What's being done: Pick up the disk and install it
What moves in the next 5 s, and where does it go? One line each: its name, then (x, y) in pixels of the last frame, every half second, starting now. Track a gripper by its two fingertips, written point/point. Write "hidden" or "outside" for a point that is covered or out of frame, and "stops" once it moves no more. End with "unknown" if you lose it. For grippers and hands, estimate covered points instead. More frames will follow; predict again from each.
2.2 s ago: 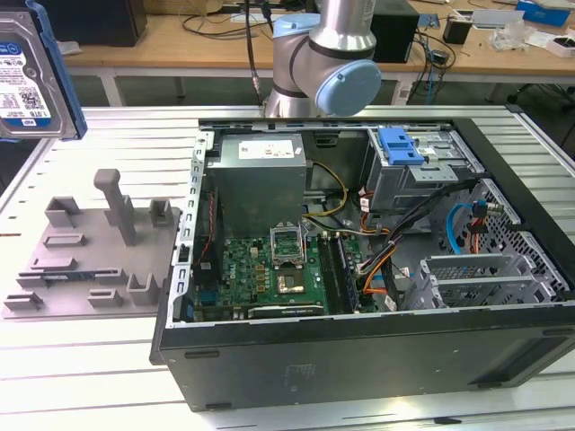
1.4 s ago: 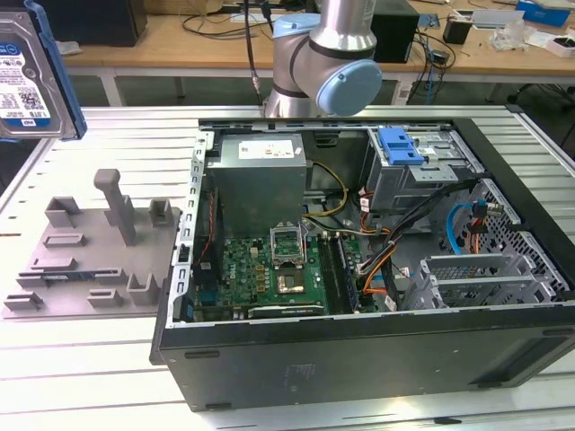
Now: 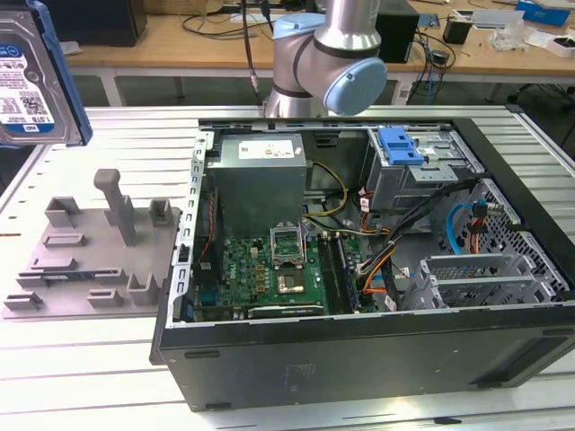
hard disk in blue caddy: (11, 77) (21, 81) (32, 85) (43, 89) (59, 94) (82, 99) (106, 106) (128, 110) (157, 117) (188, 125) (229, 135)
gripper: outside outside outside (4, 46)/outside (23, 53)/(9, 64) (46, 59)/(33, 70) (71, 65)/(59, 77) (93, 70)/(83, 82) (121, 76)/(113, 89) (162, 85)/(155, 99) (193, 93)/(188, 108)

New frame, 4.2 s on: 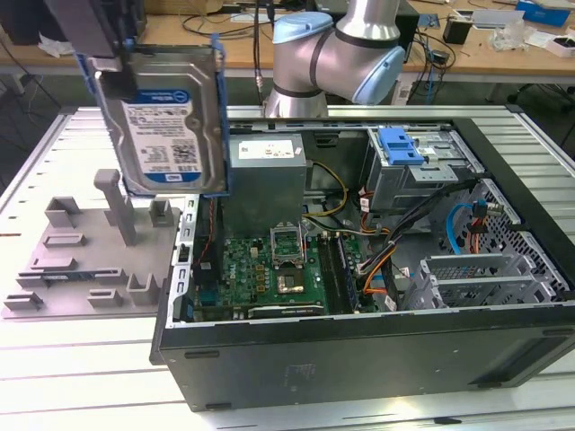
hard disk in blue caddy: (163, 119) (204, 129) (238, 138) (261, 146) (290, 155) (317, 163) (329, 167) (342, 171) (354, 175) (367, 179) (367, 179)
gripper: (135, 79)/(127, 92) (179, 89)/(173, 104) (204, 96)/(200, 112) (227, 104)/(225, 121) (253, 113)/(252, 131) (289, 124)/(292, 143) (324, 133)/(330, 153) (330, 134)/(336, 154) stops

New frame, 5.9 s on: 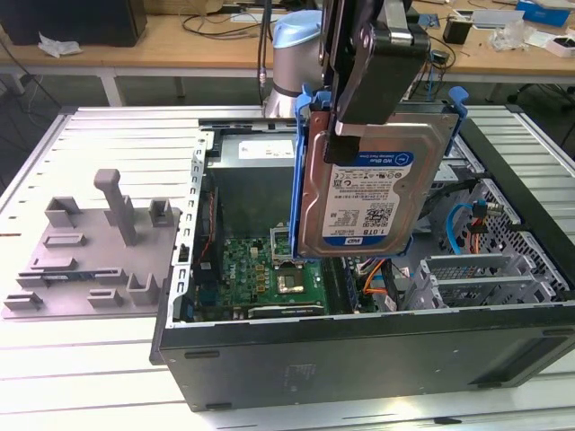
hard disk in blue caddy: (367, 179) (367, 179) (369, 180) (374, 182) (389, 181) (410, 179) (436, 176) (455, 176) (473, 177) (490, 178) (506, 179)
gripper: (332, 134)/(338, 154) (332, 133)/(338, 155) (333, 138)/(339, 160) (338, 138)/(344, 161) (357, 137)/(364, 160) (388, 138)/(398, 160) (408, 134)/(418, 156) (425, 134)/(436, 155) (443, 137)/(456, 158) (459, 139)/(472, 159) (476, 140)/(491, 161)

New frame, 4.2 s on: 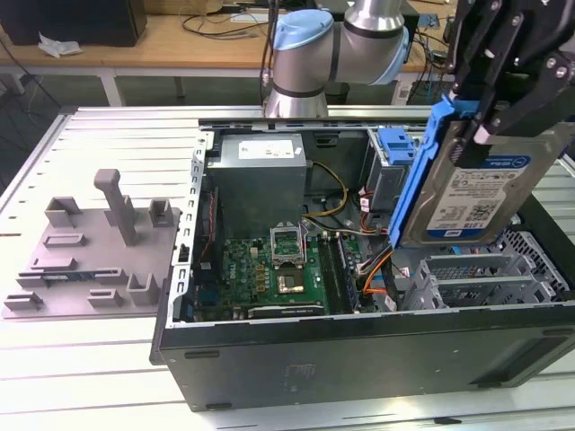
hard disk in blue caddy: (480, 177) (496, 178) (513, 179) (524, 181) (527, 183) stops
gripper: (450, 138)/(463, 158) (465, 139)/(479, 160) (485, 141)/(500, 162) (498, 143)/(514, 164) (501, 146)/(516, 166) (501, 147)/(517, 167) (501, 147)/(517, 167) stops

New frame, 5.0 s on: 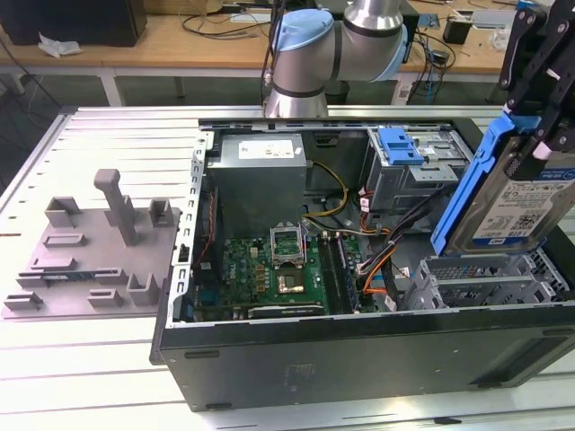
hard disk in blue caddy: (527, 188) (528, 190) (528, 193) (528, 194) (528, 196) (528, 197) (527, 198) (527, 200) (526, 202) stops
gripper: (502, 151)/(518, 172) (502, 153)/(519, 174) (503, 156)/(520, 178) (502, 158)/(519, 180) (502, 159)/(519, 181) (501, 160)/(518, 182) (501, 161)/(517, 183) (500, 164)/(517, 185) (501, 166)/(517, 188) stops

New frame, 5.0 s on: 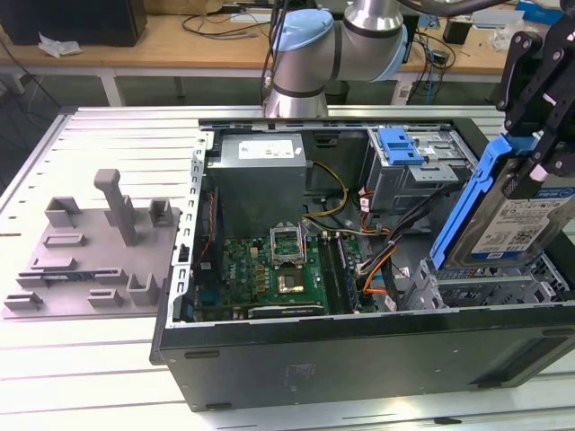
hard disk in blue caddy: (526, 205) (524, 207) (523, 209) (523, 210) (522, 212) (520, 214) (517, 220) (515, 224) (512, 228) (509, 233) (508, 236)
gripper: (499, 170)/(515, 191) (499, 171)/(514, 193) (498, 173)/(513, 194) (497, 175)/(513, 196) (497, 177)/(512, 198) (495, 179)/(510, 201) (492, 183)/(507, 205) (489, 190)/(503, 211) (486, 193)/(501, 215) (483, 198)/(497, 220) (481, 203)/(494, 224)

